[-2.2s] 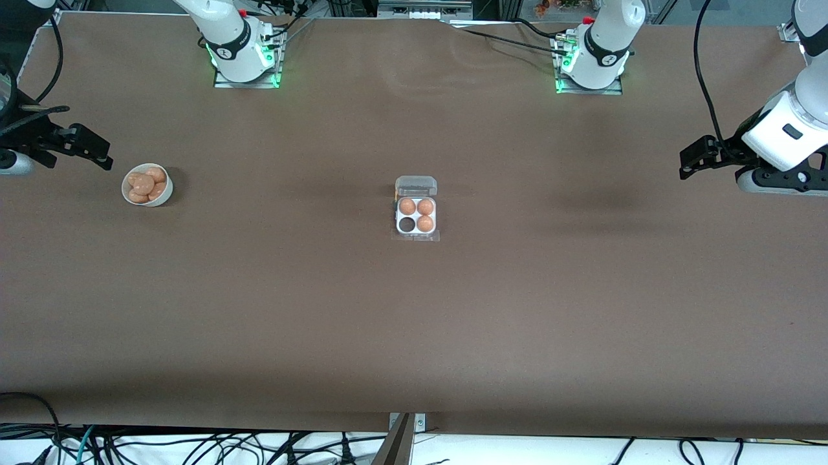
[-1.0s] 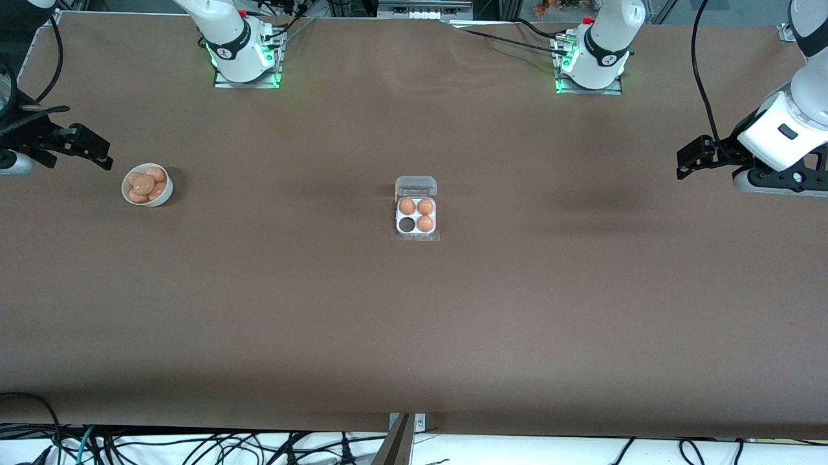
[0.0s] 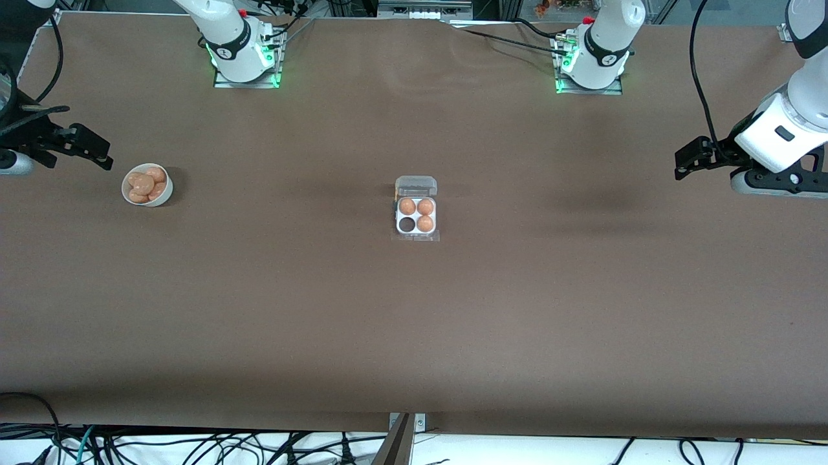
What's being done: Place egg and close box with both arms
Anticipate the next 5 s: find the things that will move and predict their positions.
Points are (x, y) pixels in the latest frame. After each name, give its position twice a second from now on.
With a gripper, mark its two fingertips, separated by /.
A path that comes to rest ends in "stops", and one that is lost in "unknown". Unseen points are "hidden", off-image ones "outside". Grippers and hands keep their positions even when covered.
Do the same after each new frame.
robot's right gripper: (56, 163)/(107, 165) (56, 163)/(108, 165) (56, 163)/(108, 165) (71, 173)/(121, 172) (90, 200)/(133, 202) (102, 195)/(140, 195) (113, 187)/(149, 185) (120, 187)/(155, 184) (129, 188)/(153, 185) stops

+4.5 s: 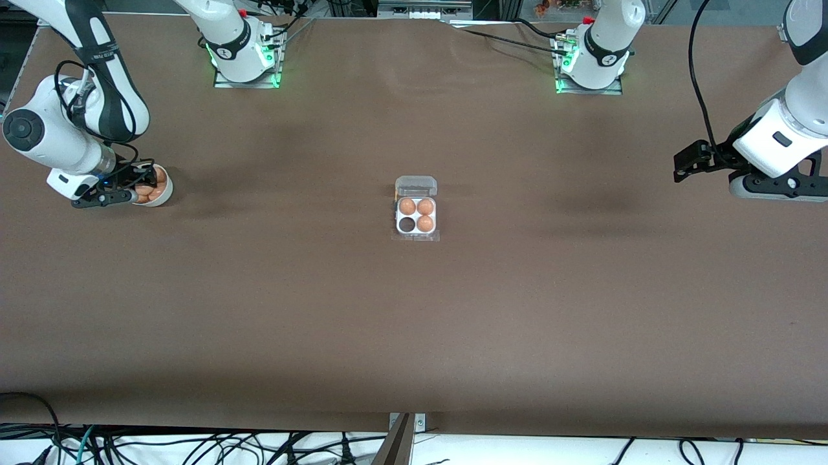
brown egg: (144, 183) (144, 183) (154, 186) (164, 189) (205, 196) (255, 204) (305, 213) (349, 227) (384, 230) (393, 229) (405, 225)
robot's right gripper: (134, 187)/(153, 185) (135, 187)/(152, 184) (137, 186)/(155, 183) (150, 187)/(165, 185) (209, 203)/(222, 207) (259, 202)/(269, 212) (300, 206)/(307, 220) (351, 220)/(356, 236) (385, 222)/(389, 239) (391, 222)/(395, 239) (404, 217)/(409, 233)

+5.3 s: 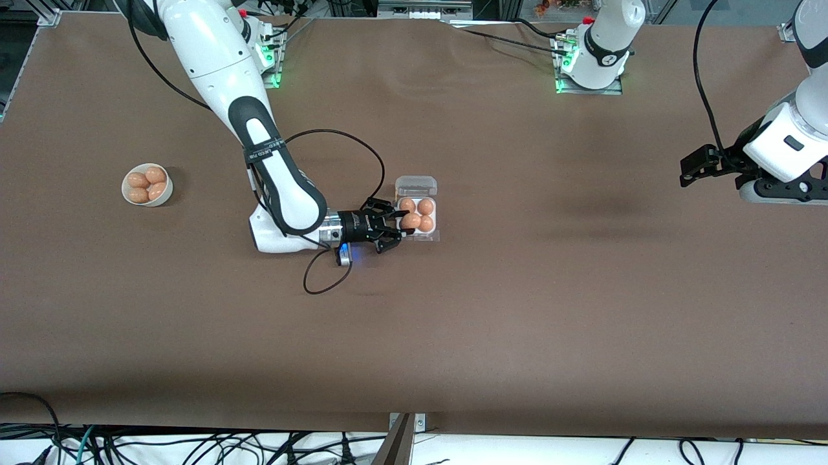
robot's left gripper: (684, 182)/(735, 183) (682, 183)/(733, 185) (682, 183)/(733, 185) (682, 183)/(733, 185) (682, 183)/(733, 185) (681, 184)/(731, 186) (678, 186)/(729, 188) (666, 191)/(715, 194) (627, 183)/(671, 189) (587, 174)/(618, 179) (568, 165)/(573, 165)
robot's right gripper: (408, 214)/(413, 229) (409, 212)/(414, 228) (413, 209)/(418, 224) (411, 207)/(418, 226) (401, 203)/(413, 232) (350, 219)/(369, 243) (259, 232)/(293, 243) (163, 204)/(209, 209) (98, 148)/(152, 156) (57, 140)/(109, 148) (59, 139)/(110, 147)

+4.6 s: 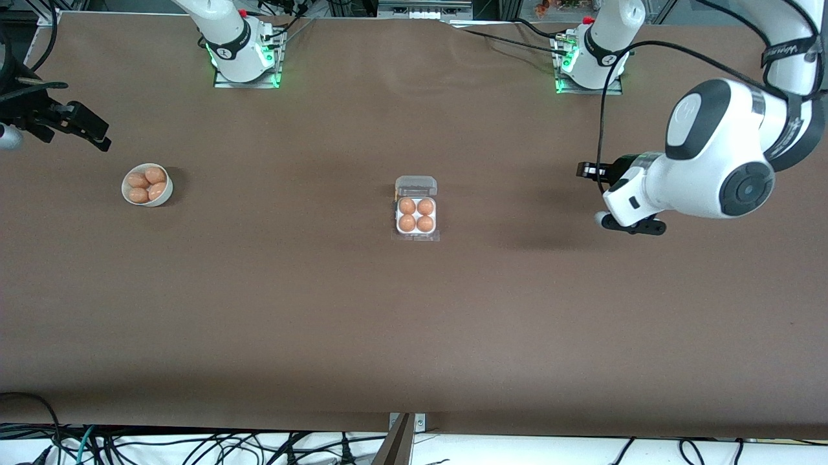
robot's left gripper: (579, 170)/(601, 173) (559, 162)/(562, 162) (508, 149)/(509, 149) (456, 138)/(457, 138) (426, 135)/(426, 135) (413, 138)/(414, 138) (410, 144)/(411, 144) (413, 157)/(413, 157) (412, 169)/(412, 169) (414, 182)/(414, 182) (425, 194)/(426, 194)
robot's right gripper: (53, 139)/(105, 147) (61, 139)/(112, 147) (69, 143)/(120, 149) (78, 146)/(128, 152) stops

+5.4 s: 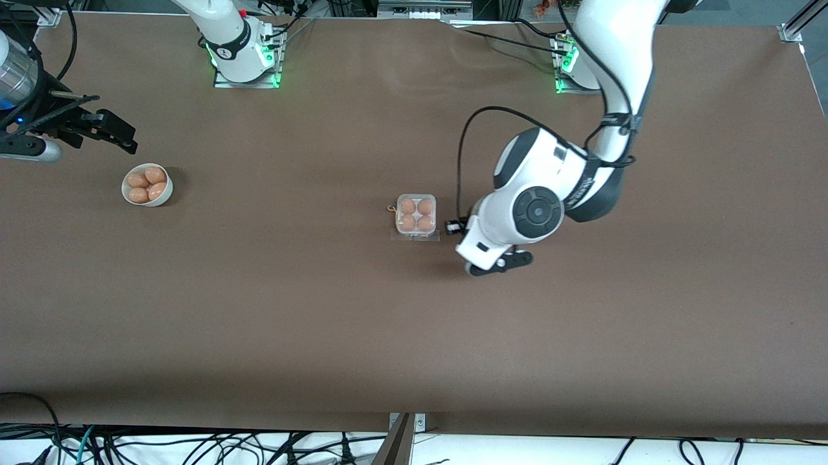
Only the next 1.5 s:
robot's left gripper: (454, 224)/(474, 220) (523, 250)/(566, 239) (638, 227)/(689, 222) (691, 195)/(743, 193)

